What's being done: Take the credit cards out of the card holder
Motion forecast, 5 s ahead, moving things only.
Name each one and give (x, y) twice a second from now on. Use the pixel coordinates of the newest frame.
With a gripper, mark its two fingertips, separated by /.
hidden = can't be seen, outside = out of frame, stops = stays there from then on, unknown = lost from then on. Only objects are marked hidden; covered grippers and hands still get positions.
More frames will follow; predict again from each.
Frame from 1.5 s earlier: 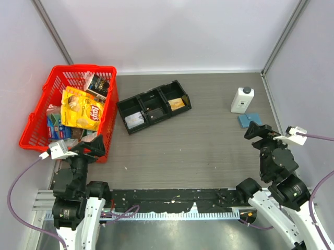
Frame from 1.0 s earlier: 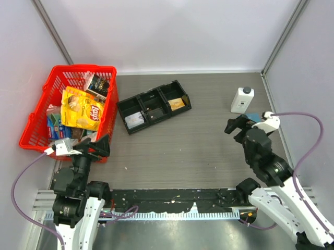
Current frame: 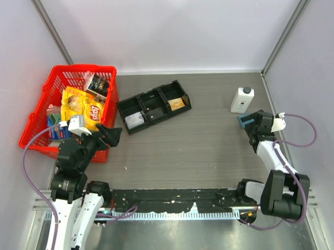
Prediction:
blue card holder: (249, 120) (248, 120) (248, 120) (232, 125) (187, 141) (181, 151) (178, 156) stops
robot's left gripper: (106, 131)/(121, 127) (107, 133)/(123, 129) (114, 133)/(129, 129) (123, 135)/(137, 132) (142, 141)/(158, 143) (155, 147)/(172, 152) (156, 150)/(172, 153) (169, 151)/(178, 152) (176, 154)/(181, 155) (177, 155)/(181, 157) (177, 154)/(177, 154)
robot's right gripper: (245, 119)/(252, 133) (249, 118)/(250, 130) (248, 125)/(248, 127) (235, 126)/(235, 127) (189, 146)/(189, 147) (185, 160)/(190, 161) (182, 157)/(187, 158) (184, 157)/(184, 158) stops

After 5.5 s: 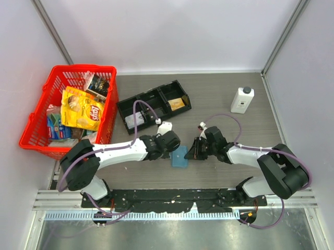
blue card holder: (180, 157) (187, 155) (188, 155) (191, 155) (205, 151) (212, 149) (214, 149) (212, 149) (199, 149) (194, 151) (190, 154)
robot's left gripper: (164, 152)/(164, 152) (167, 158)/(167, 158) (168, 158)/(168, 158) (169, 159)/(169, 159) (169, 159)/(169, 159) (176, 149)/(189, 149) (193, 147)/(206, 147) (202, 148)/(203, 148) (190, 146)/(190, 146) (182, 149)/(182, 149) (172, 151)/(172, 151)
robot's right gripper: (186, 157)/(186, 157) (184, 149)/(197, 147) (180, 153)/(194, 147) (184, 154)/(197, 149) (199, 145)/(207, 144) (209, 147)/(209, 147) (206, 143)/(214, 143) (208, 140)/(217, 141) (198, 145)/(210, 144) (187, 146)/(198, 144) (196, 141)/(200, 140)

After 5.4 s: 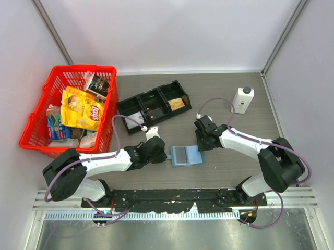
blue card holder: (187, 156) (181, 155) (180, 155) (178, 153) (175, 152) (173, 153) stops
robot's left gripper: (165, 155)/(165, 155) (165, 155)/(165, 155) (167, 152)/(167, 152) (173, 143)/(173, 143) (160, 150)/(160, 150) (155, 157)/(155, 157) (155, 159)/(155, 159) (155, 159)/(155, 159) (154, 157)/(156, 156) (146, 150)/(152, 148) (147, 148)/(154, 146)
robot's right gripper: (199, 149)/(203, 149) (188, 142)/(196, 141) (181, 141)/(188, 139) (182, 141)/(188, 140) (179, 148)/(185, 147) (176, 150)/(182, 150) (176, 151)/(182, 151) (176, 153)/(182, 152) (164, 154)/(169, 153) (158, 163)/(164, 161) (159, 160)/(166, 158)

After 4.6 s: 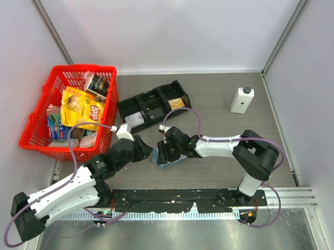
robot's left gripper: (145, 150)/(152, 148) (148, 147)/(154, 145) (149, 145)/(154, 143) (154, 145)/(157, 143) (160, 144)/(163, 143) (161, 146)/(162, 146) (158, 153)/(158, 152) (162, 150)/(165, 149) (169, 150)/(172, 149) stops
robot's right gripper: (158, 163)/(164, 161) (159, 159)/(165, 157) (154, 157)/(160, 155) (156, 158)/(159, 157) (164, 157)/(164, 157) (166, 155)/(166, 155) (176, 145)/(176, 145) (179, 150)/(179, 150) stops

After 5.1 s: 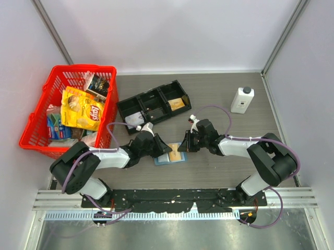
orange credit card: (174, 152) (175, 152) (174, 153) (173, 154) (172, 155) (171, 156) (170, 157) (167, 158) (165, 159) (161, 158) (158, 151)
robot's left gripper: (170, 150)/(172, 149) (170, 149)/(172, 148) (170, 152)/(170, 152) (168, 153)/(168, 153) (168, 154)/(168, 154) (167, 156)/(167, 156) (165, 157)/(165, 157) (164, 158)/(166, 156) (165, 157)/(165, 157) (157, 160)/(157, 160) (155, 151)/(155, 151)

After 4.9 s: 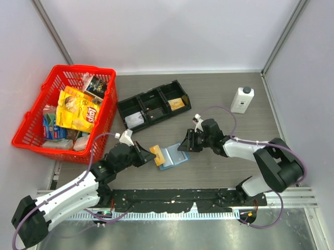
orange credit card: (157, 155) (165, 134) (175, 121) (179, 118) (182, 117) (180, 125) (178, 129) (177, 120) (176, 108) (178, 101) (178, 103)
robot's left gripper: (154, 154)/(154, 154) (164, 131)/(164, 131) (172, 120)/(172, 120) (174, 119)/(175, 119) (162, 114)/(170, 113) (171, 118)/(175, 119) (176, 121)/(176, 122) (176, 118)/(176, 118) (174, 102)/(174, 102) (178, 94)/(178, 94) (172, 94)/(177, 94)
robot's right gripper: (178, 149)/(183, 149) (180, 133)/(185, 134) (182, 127)/(183, 129) (180, 122)/(180, 122) (186, 122)/(186, 122) (184, 130)/(184, 130) (184, 132)/(184, 132) (183, 132)/(186, 129) (195, 131)/(203, 128) (197, 135)/(206, 132) (197, 135)/(207, 132)

